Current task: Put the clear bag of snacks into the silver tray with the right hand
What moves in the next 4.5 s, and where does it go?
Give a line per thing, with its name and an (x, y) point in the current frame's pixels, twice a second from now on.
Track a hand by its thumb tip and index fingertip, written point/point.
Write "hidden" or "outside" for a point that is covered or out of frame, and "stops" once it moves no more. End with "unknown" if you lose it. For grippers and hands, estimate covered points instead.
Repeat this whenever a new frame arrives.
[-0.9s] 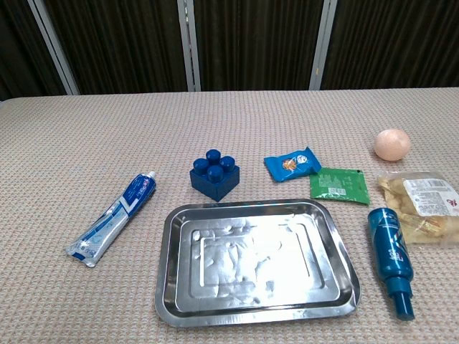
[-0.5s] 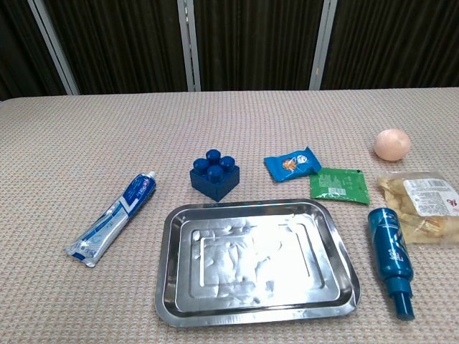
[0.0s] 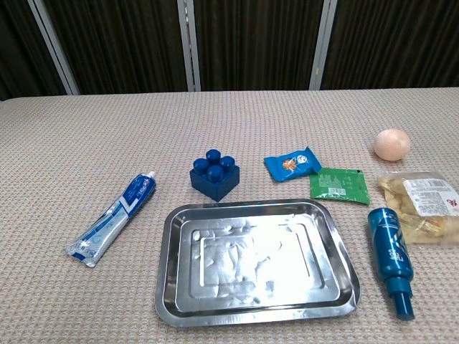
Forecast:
clear bag of snacks: (423, 208) (423, 208) (423, 208) (423, 208) (427, 213) (373, 212) (309, 225) (273, 254) stops
five-fingered robot hand: outside outside (448, 221)/(387, 145) (442, 237)/(380, 166) (431, 241)/(395, 197) (372, 239)/(340, 199) (312, 248)/(269, 205) (291, 273)/(207, 209) (332, 216)/(250, 142) (453, 161)/(402, 81)

